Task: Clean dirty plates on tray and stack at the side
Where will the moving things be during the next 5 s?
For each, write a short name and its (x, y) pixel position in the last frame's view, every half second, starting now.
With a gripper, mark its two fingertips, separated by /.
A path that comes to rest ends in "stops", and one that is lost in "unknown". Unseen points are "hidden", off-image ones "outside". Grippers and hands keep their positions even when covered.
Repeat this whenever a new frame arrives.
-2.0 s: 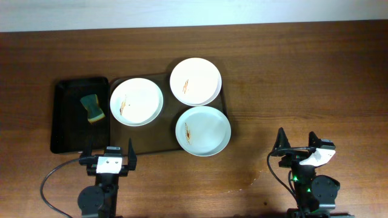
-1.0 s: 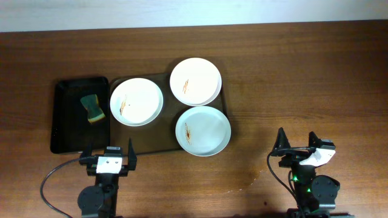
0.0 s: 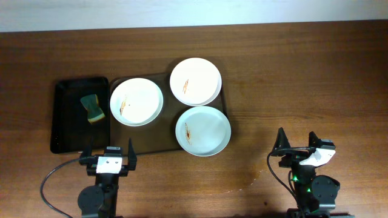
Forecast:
white plate: (136, 102) (136, 102) (136, 102) (136, 102) (136, 102) (136, 102) (136, 102) (137, 103) (138, 107) (145, 113) (146, 112)
green and yellow sponge: (93, 108) (93, 108) (93, 108) (93, 108) (93, 108) (93, 108) (93, 108) (93, 108) (93, 108) (93, 108) (102, 104)
robot's left gripper: (94, 137)/(128, 139) (94, 137)/(128, 139) (94, 135)/(129, 137) (83, 107)/(121, 111) (96, 76)/(128, 80) (100, 82)/(130, 80) (51, 104)/(78, 87) (54, 105)/(81, 89) (54, 107)/(81, 90) (68, 109)/(87, 99) (91, 110)/(98, 107)
robot's right gripper: (281, 129)/(310, 132) (281, 129)/(310, 132) (273, 131)/(300, 130) (280, 115)/(312, 113) (277, 92)/(307, 97) (240, 80)/(264, 82) (163, 82)/(183, 80) (156, 99)/(168, 98) (160, 103)/(163, 102) (172, 110)/(172, 110) (172, 110)/(172, 110)

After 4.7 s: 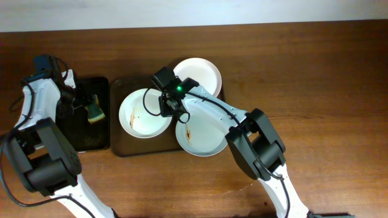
white plate: (145, 113) (147, 111) (150, 108) (151, 104) (151, 104) (146, 110) (141, 120) (140, 122) (142, 122) (141, 119) (141, 115)
green and yellow sponge: (94, 109) (107, 100) (120, 91) (136, 102) (142, 102) (141, 106) (137, 116) (135, 117) (133, 117) (121, 95) (92, 98)
robot's left gripper: (79, 108)/(94, 101) (95, 109)/(96, 109) (110, 87)/(110, 87) (137, 112)/(137, 112) (150, 96)/(150, 96) (136, 114)/(136, 114) (138, 110)/(138, 110) (128, 128)/(128, 128) (130, 111)/(130, 111) (142, 102)/(142, 102) (90, 98)/(90, 98)
robot's right gripper: (172, 110)/(172, 110) (172, 110)/(172, 110) (174, 105)/(175, 105) (174, 104)/(174, 104) (177, 102)/(177, 102) (167, 111)/(167, 111) (166, 112)/(166, 112) (164, 113)/(164, 113) (165, 112)/(165, 112) (166, 112)/(166, 112) (165, 109)/(166, 109)

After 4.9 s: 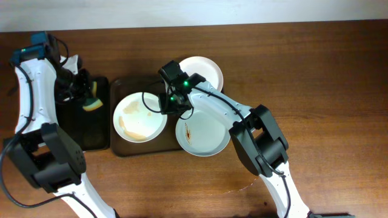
white plate: (140, 117) (147, 101) (154, 84) (158, 76) (182, 100) (256, 81) (261, 91) stops
pale blue plate: (203, 131) (203, 131) (203, 131) (203, 131) (203, 131) (203, 131) (203, 131) (203, 131) (200, 130) (166, 127) (161, 125)
green and yellow sponge: (92, 98) (90, 95) (87, 92) (87, 91) stops
robot's left gripper: (93, 96)/(93, 96) (88, 97)/(88, 97) (86, 88)/(86, 88) (86, 87)/(86, 87) (86, 87)/(86, 87) (86, 87)/(86, 87) (85, 87)/(85, 87) (85, 87)/(85, 87) (85, 87)/(85, 87) (85, 87)/(85, 87) (83, 83)/(83, 83)
robot's right gripper: (165, 109)/(165, 109) (166, 110)/(166, 110) (180, 74)/(181, 74) (174, 74)/(174, 74) (188, 83)/(188, 83) (285, 85)/(285, 85) (277, 102)/(286, 107) (226, 124)/(236, 127) (225, 136)/(228, 137) (190, 125)/(190, 125) (187, 126)/(189, 126)

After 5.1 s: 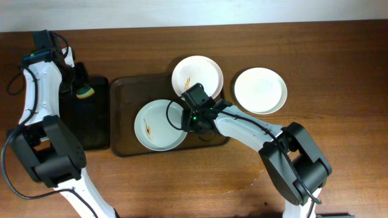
pale blue plate: (161, 125) (159, 119) (157, 114) (157, 113) (157, 111) (155, 116) (153, 122) (153, 121) (154, 119) (171, 102) (188, 85)
green and yellow sponge: (85, 88) (112, 92) (137, 100) (148, 109) (152, 106) (152, 115) (139, 117) (113, 108) (87, 99) stops
robot's left gripper: (83, 84)/(83, 84) (118, 90)/(118, 90) (141, 102)/(141, 102) (157, 123)/(157, 123) (144, 107)/(144, 107) (157, 103)/(157, 103) (155, 117)/(155, 117) (120, 92)/(120, 92) (86, 95)/(86, 95) (85, 91)/(85, 91) (85, 91)/(85, 91)
robot's right gripper: (185, 125)/(190, 126) (183, 121)/(189, 121) (182, 117)/(182, 117) (182, 117)/(182, 117) (181, 117)/(181, 117) (181, 117)/(181, 117) (179, 119)/(179, 119) (179, 118)/(179, 118) (179, 120)/(179, 120) (185, 95)/(185, 95) (184, 91)/(184, 91)

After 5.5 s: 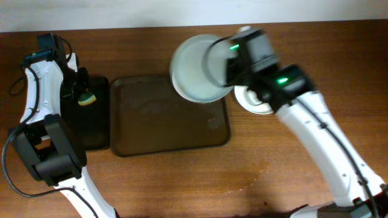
pale blue plate: (204, 68) (265, 79) (257, 88) stops
pinkish white plate: hidden (198, 77) (198, 77) (193, 81) (181, 90) (170, 100) (167, 97) (165, 99) stops
green and yellow sponge: (87, 95) (89, 93) (101, 87) (113, 81) (115, 81) (118, 82) (148, 97) (154, 99) (157, 96) (163, 97) (129, 88)
robot's left gripper: (85, 91)/(85, 91) (90, 90)/(90, 90) (98, 84)/(98, 84) (111, 76)/(111, 76) (111, 72)/(111, 72) (117, 78)/(117, 78) (154, 89)/(154, 89) (168, 99)/(168, 99) (157, 107)/(157, 107) (147, 100)/(147, 100) (129, 72)/(129, 72)
robot's right gripper: (238, 66)/(238, 66) (286, 92)/(286, 92) (229, 74)/(242, 79) (208, 94)/(214, 96) (189, 114)/(194, 115) (185, 96)/(199, 94) (190, 101)/(190, 101) stops

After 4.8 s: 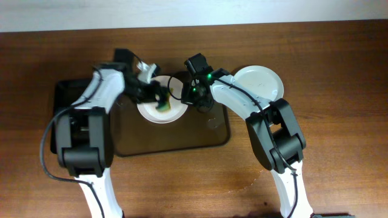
pinkish white plate: (162, 99) (171, 94) (196, 81) (233, 73) (258, 80) (256, 87) stops
green and yellow sponge: (164, 101) (106, 87) (95, 96) (93, 95) (86, 98) (77, 113) (81, 123) stops
robot's left gripper: (165, 99)/(165, 99) (99, 93)/(99, 93) (95, 91)/(95, 91) (93, 91)/(93, 91) (86, 92)/(86, 92) (75, 120)/(87, 116) (57, 64)/(88, 52) stops
robot's right gripper: (187, 102)/(187, 102) (201, 88)/(201, 88) (199, 78)/(199, 78) (226, 81)/(227, 81) (282, 91)/(285, 93) (264, 81)/(289, 93) (281, 76)/(316, 86) (296, 75)/(336, 81) (292, 121)/(331, 118) (277, 130)/(310, 128) (276, 131)/(308, 129)

